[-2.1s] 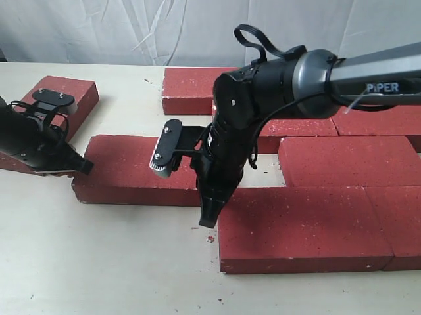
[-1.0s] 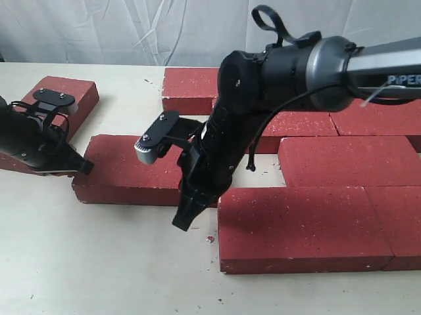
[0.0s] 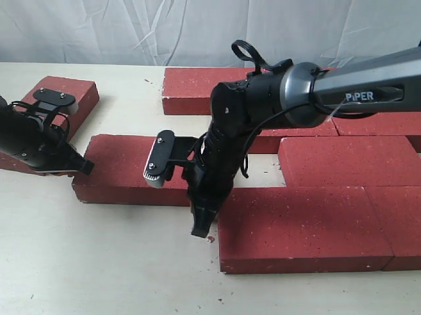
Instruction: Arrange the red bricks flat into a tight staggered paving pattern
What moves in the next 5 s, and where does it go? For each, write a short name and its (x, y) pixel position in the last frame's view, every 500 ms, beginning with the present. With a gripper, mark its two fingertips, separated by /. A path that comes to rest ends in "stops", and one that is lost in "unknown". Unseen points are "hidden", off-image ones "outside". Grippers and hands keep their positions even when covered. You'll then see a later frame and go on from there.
red brick: (147, 170) (149, 169) (149, 169) (149, 169) (149, 169) (149, 169) (154, 171) (156, 172) (157, 172) (157, 172) (169, 171)
robot's left gripper: (85, 172)/(86, 172) (85, 172)/(85, 172) (81, 169)/(81, 169) (79, 164)/(79, 165) (77, 164)/(77, 164) (78, 168)/(78, 168) (88, 180)/(88, 180) (88, 175)/(88, 175) (87, 167)/(87, 167) (87, 167)/(87, 168) (103, 167)/(103, 167)
robot's right gripper: (193, 212)/(193, 212) (205, 204)/(205, 203) (212, 216)/(212, 215) (231, 170)/(232, 169) (244, 156)/(244, 155) (251, 163)/(251, 163) (258, 142)/(258, 142) (260, 141)/(260, 141) (309, 119)/(310, 118) (340, 103)/(340, 103) (338, 103)/(338, 103)

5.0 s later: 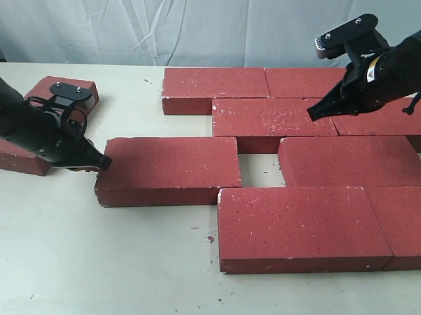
red brick: (169, 171) (191, 171) (211, 170) (218, 170) stops
robot's left gripper: (103, 167)/(103, 167) (124, 171)/(125, 171) (145, 171)/(145, 172) (153, 170)/(153, 170) (138, 170)/(139, 170) (135, 158)/(135, 159) (131, 144)/(131, 144) (100, 69)/(100, 69) outside outside (10, 84)/(11, 84)
robot's right gripper: (338, 103)/(338, 103) (337, 102)/(337, 102) (335, 100)/(336, 100) (335, 99)/(335, 99) (335, 99)/(335, 99) (349, 114)/(349, 114) (337, 118)/(337, 118) (298, 129)/(298, 129) (297, 124)/(297, 124) (296, 116)/(296, 116) (295, 113)/(295, 113)

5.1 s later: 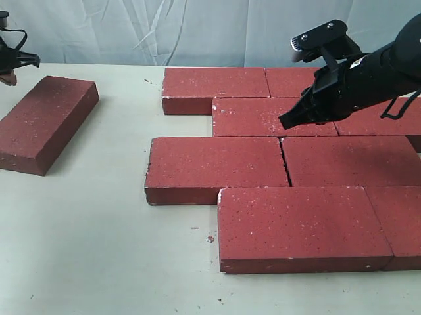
red brick: (43, 125) (45, 125) (57, 128) (58, 129) (59, 129) (59, 129) (59, 130) (56, 129) (51, 129) stops
robot's left gripper: (16, 83)/(16, 83) (38, 85)/(38, 85) (91, 85)/(91, 85) (108, 67)/(108, 67) (91, 49)/(91, 49) (100, 75)/(100, 75) (82, 75)/(82, 75) (108, 93)/(108, 93) (85, 59)/(85, 59) outside outside

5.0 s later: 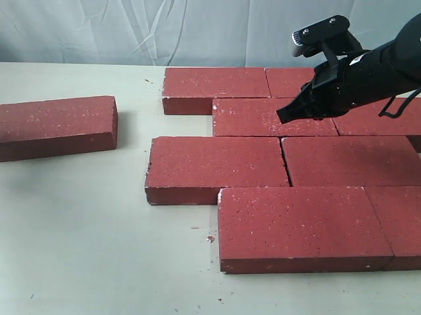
red brick: (51, 129) (51, 129) (52, 129) (64, 126) (75, 124) (77, 124) (81, 124) (87, 123) stops
robot's left gripper: outside outside outside (12, 128)/(12, 128) (15, 131)/(15, 131) (18, 130)/(18, 130) (24, 132)/(24, 132) (28, 130)/(28, 130) (22, 128)/(22, 128) (14, 133)/(15, 133) (29, 128)/(30, 128)
robot's right gripper: (294, 108)/(294, 108) (295, 106)/(295, 106) (295, 103)/(295, 103) (244, 95)/(244, 95) (202, 91)/(202, 91) (198, 97)/(198, 97) (195, 103)/(195, 103) (192, 102)/(192, 102) (169, 105)/(169, 105) (155, 108)/(155, 108) (146, 116)/(147, 116)

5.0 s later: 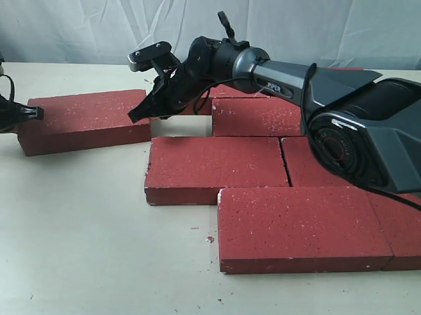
red brick: (86, 122) (90, 124) (95, 126) (101, 127) (114, 127) (123, 127) (141, 127) (151, 127) stops
robot's left gripper: (29, 128)/(30, 128) (38, 127)/(39, 127) (36, 124)/(36, 124) (45, 123)/(45, 123) (63, 126)/(63, 126) (69, 126)/(69, 126) (87, 126)/(87, 126) (94, 126)/(95, 126) (81, 124)/(81, 124) (75, 116)/(75, 116) (83, 109)/(83, 109)
robot's right gripper: (146, 116)/(147, 116) (153, 116)/(153, 116) (179, 105)/(179, 105) (169, 112)/(169, 112) (180, 108)/(180, 108) (234, 70)/(234, 70) (299, 80)/(299, 80) (310, 92)/(311, 92) (309, 88)/(309, 88) (308, 89)/(308, 89) (303, 69)/(303, 69)

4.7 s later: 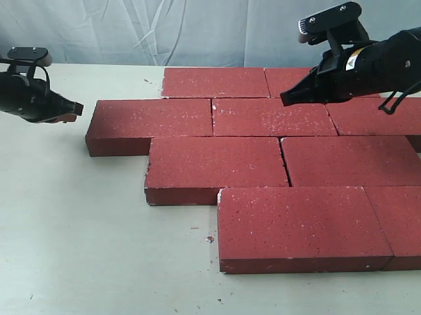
robot's left gripper: (78, 117)/(78, 117) (102, 92)/(102, 92) (41, 95)/(41, 95) outside outside outside outside outside outside outside outside
robot's right gripper: (307, 88)/(307, 88) (304, 53)/(305, 53) (371, 75)/(371, 75) outside outside outside stops

